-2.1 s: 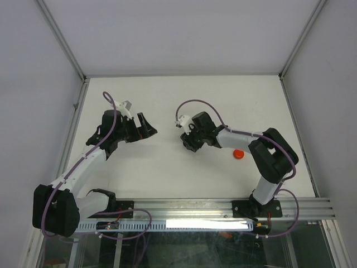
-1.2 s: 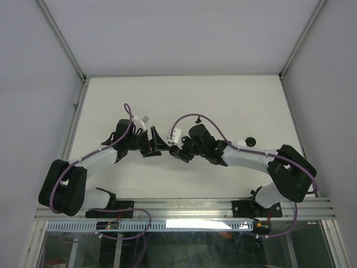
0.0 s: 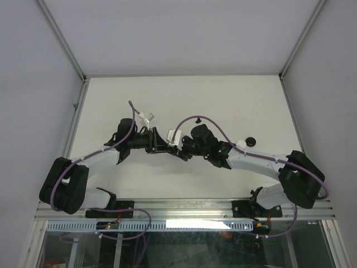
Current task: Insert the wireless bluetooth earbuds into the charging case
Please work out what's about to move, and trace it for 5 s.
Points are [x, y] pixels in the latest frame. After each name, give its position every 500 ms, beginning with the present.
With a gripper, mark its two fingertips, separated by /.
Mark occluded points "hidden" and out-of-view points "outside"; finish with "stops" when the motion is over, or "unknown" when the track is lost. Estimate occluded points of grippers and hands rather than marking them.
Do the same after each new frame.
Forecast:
black round charging case: [172, 149] [170, 145] [167, 136] [166, 133] [166, 134] [166, 135] [166, 135] [166, 136] [163, 131] [159, 127] [158, 125]
robot's left gripper: [170, 150]/[172, 149] [170, 147]/[172, 146] [167, 137]/[168, 139] [166, 129]/[167, 133] [166, 133]/[167, 138] [166, 134]/[167, 138] [166, 135]/[167, 139] [166, 137]/[167, 142] [164, 132]/[165, 136] [158, 127]/[160, 131] [157, 126]/[159, 130]
robot's right gripper: [172, 153]/[174, 145] [172, 151]/[176, 139] [176, 142]/[181, 127] [170, 137]/[175, 124] [168, 135]/[172, 123] [168, 136]/[172, 123] [169, 136]/[173, 123] [170, 131]/[175, 119] [174, 128]/[182, 117] [191, 120]/[201, 115] [196, 115]/[201, 114]

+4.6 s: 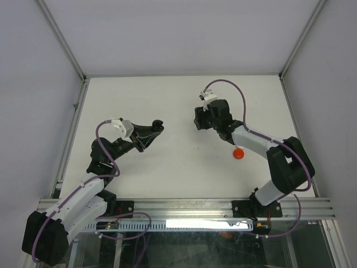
black earbud: hidden hidden hidden hidden hidden hidden hidden [205, 140] [204, 140] [202, 140] [204, 151]
robot's right gripper: [195, 121]/[204, 118] [196, 114]/[201, 113] [197, 118]/[201, 118] [202, 128]/[205, 127] [200, 141]/[207, 140] [202, 141]/[208, 139] [203, 139]/[208, 137] [202, 137]/[207, 136] [204, 137]/[206, 136] [201, 137]/[203, 137] [203, 149]/[205, 148]

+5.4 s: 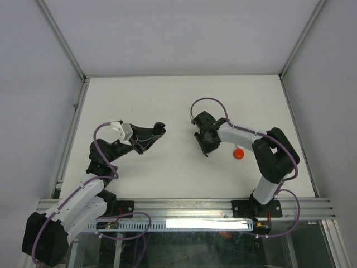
black round charging case: [160, 128] [160, 128] [160, 128] [159, 128] [159, 129] [159, 131] [159, 133] [159, 134] stops
robot's left gripper: [159, 130]/[161, 134] [159, 130]/[161, 134] [159, 130]/[161, 134] [159, 130]/[161, 134] [158, 130]/[161, 134] [160, 131]/[162, 136] [160, 134]/[162, 139] [160, 135]/[162, 140] [161, 135]/[162, 140] stops
robot's right gripper: [204, 153]/[208, 152] [204, 154]/[208, 152] [204, 153]/[207, 152] [197, 137]/[200, 136] [182, 125]/[184, 123] [172, 125]/[173, 123] [163, 131]/[164, 128] [161, 133]/[162, 131] stops

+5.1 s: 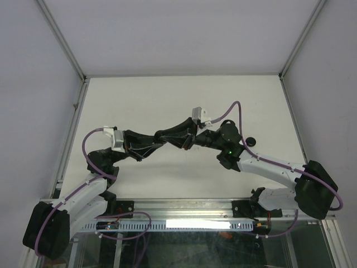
black round charging case: [160, 137] [160, 136] [160, 137] [160, 137] [162, 141] [164, 143] [163, 139] [161, 135] [160, 133] stops
robot's left gripper: [161, 138]/[162, 142] [161, 137]/[162, 142] [161, 138]/[162, 143] [161, 138]/[162, 143] [163, 142]/[164, 147] [165, 145]/[165, 150] [164, 142]/[165, 146] [162, 136]/[163, 140] [159, 132]/[161, 136] stops
robot's right gripper: [160, 136]/[160, 133] [160, 137]/[161, 134] [160, 141]/[161, 136] [160, 144]/[161, 136] [161, 147]/[161, 140] [159, 152]/[158, 145] [162, 147]/[162, 136] [170, 127]/[175, 117] [195, 121]/[202, 117] [201, 128]/[206, 126] [200, 128]/[205, 127]

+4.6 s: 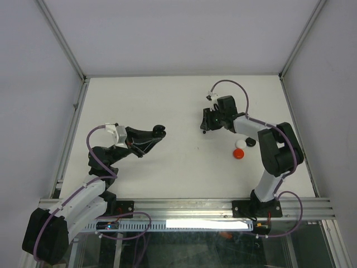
black earbud: [204, 132] hidden hidden hidden hidden [205, 135] [205, 136] hidden hidden [170, 125] hidden
robot's right gripper: [201, 127]/[206, 126] [201, 129]/[206, 128] [203, 137]/[208, 136] [202, 129]/[206, 128] [202, 135]/[206, 133] [202, 134]/[205, 133] [203, 135]/[205, 134] [193, 120]/[195, 118] [180, 120]/[182, 118] [168, 125]/[169, 123] [160, 129]/[161, 126]

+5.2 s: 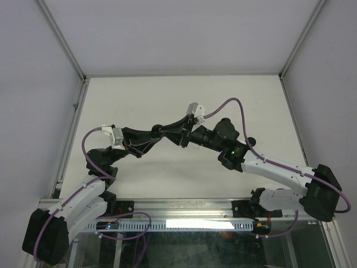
robot's right gripper: [159, 131]/[160, 128] [159, 130]/[160, 128] [160, 131]/[161, 128] [159, 131]/[160, 128] [160, 133]/[161, 131] [159, 136]/[160, 133] [162, 142]/[164, 133] [161, 140]/[165, 130] [159, 139]/[164, 127] [164, 129]/[172, 120] [176, 128]/[185, 119]

